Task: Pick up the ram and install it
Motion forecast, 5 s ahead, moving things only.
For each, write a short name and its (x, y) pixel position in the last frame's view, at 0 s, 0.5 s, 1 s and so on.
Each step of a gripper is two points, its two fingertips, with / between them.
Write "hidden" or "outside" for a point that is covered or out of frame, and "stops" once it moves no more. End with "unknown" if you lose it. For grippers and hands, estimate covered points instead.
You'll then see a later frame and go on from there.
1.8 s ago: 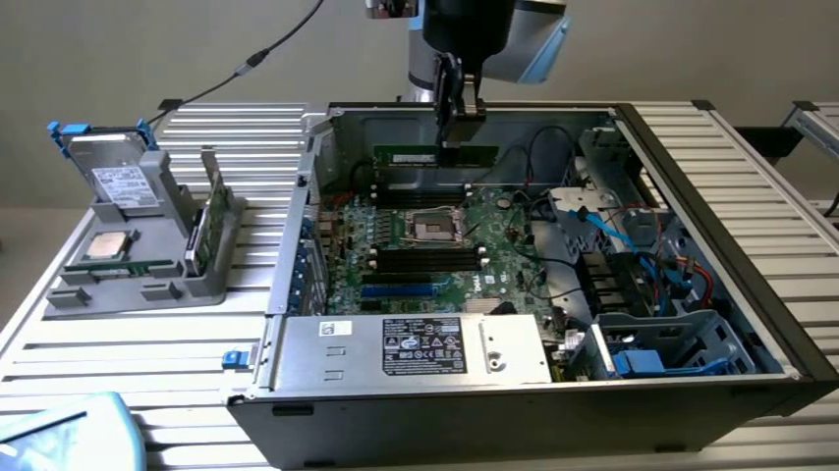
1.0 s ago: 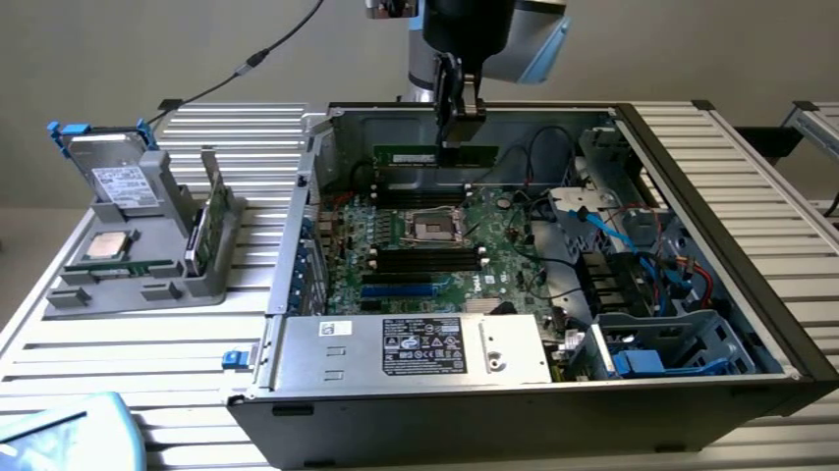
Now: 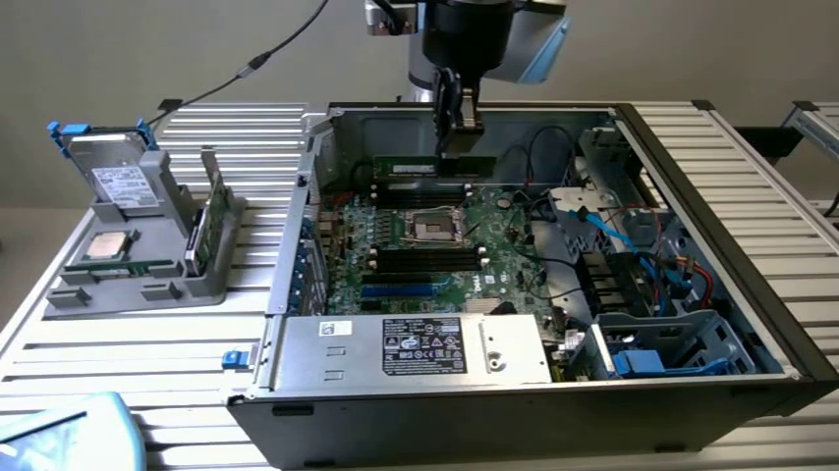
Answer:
green RAM stick: (434, 166) (434, 173) (434, 179) (433, 186) (433, 192) (433, 198) (433, 204) (433, 209) (432, 214) (432, 220) (432, 226)
gripper: (444, 168)/(444, 170) (443, 174)/(444, 177) (443, 181)/(443, 183) (442, 188)/(443, 190) (442, 193)/(443, 196) (442, 199)/(442, 202) (441, 205)/(442, 207) (440, 210)/(441, 213) (440, 216)/(441, 218) (440, 221)/(440, 224) (439, 227)/(440, 229)

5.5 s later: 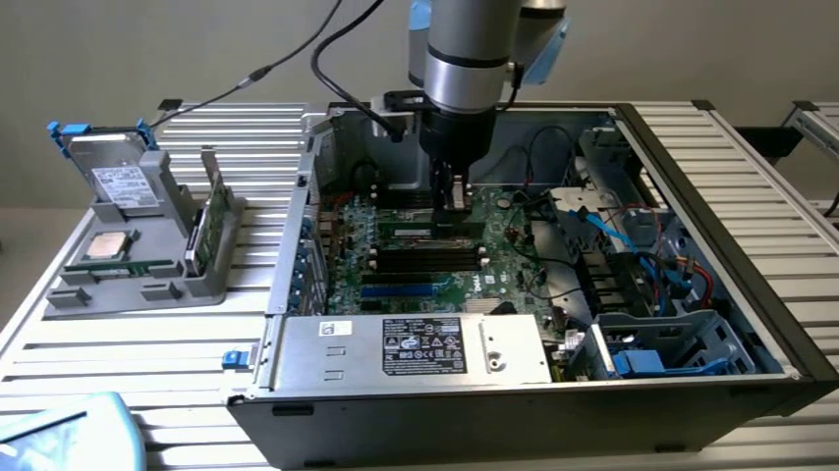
green RAM stick: (431, 232) (431, 236) (430, 241) (430, 245) (430, 246) (429, 247) (429, 248) stops
gripper: (439, 232)/(439, 234) (438, 237)/(439, 239) (438, 241)/(439, 244) (438, 246)/(439, 248) (438, 247)/(438, 249) (438, 248)/(438, 250) stops

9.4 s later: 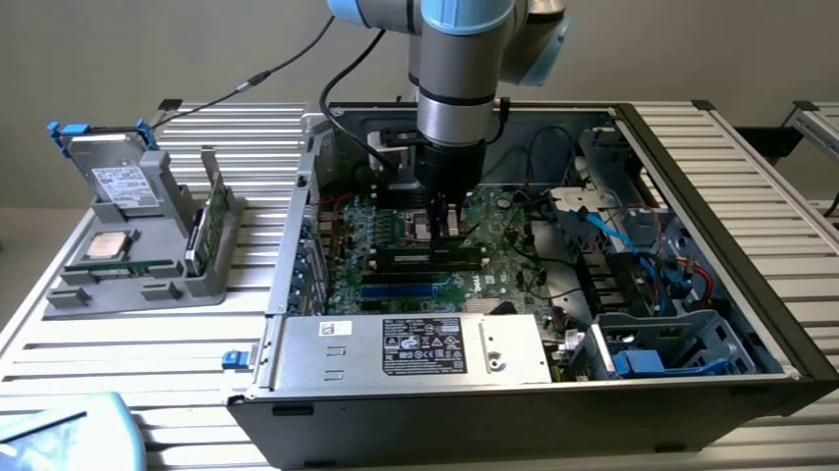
gripper: (437, 257)/(437, 259) (436, 253)/(438, 263) (435, 246)/(440, 268) (434, 238)/(441, 265) (435, 230)/(442, 257) (436, 228)/(442, 254) (437, 234)/(441, 250) (438, 241)/(439, 244) stops

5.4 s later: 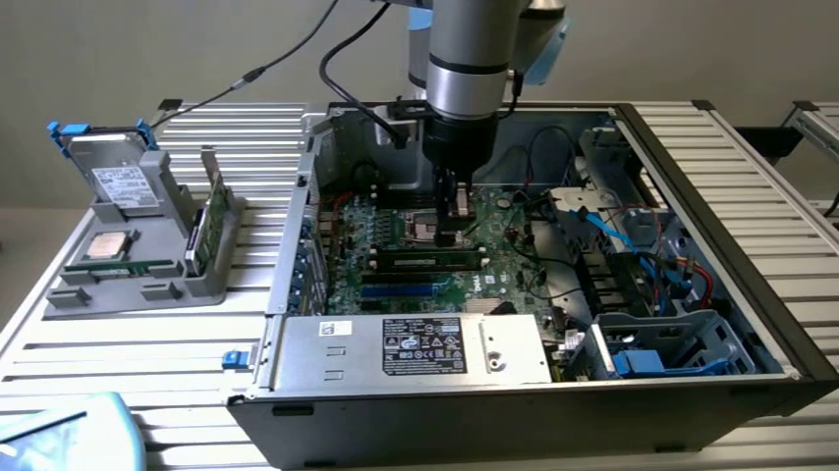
gripper: (443, 242)/(443, 242) (453, 242)/(453, 242) (458, 243)/(458, 243) (457, 248)/(457, 248) (457, 252)/(457, 252) (456, 252)/(456, 252) (456, 253)/(456, 253) (456, 251)/(456, 251) (450, 251)/(450, 251) (442, 251)/(442, 251) (434, 251)/(434, 251)

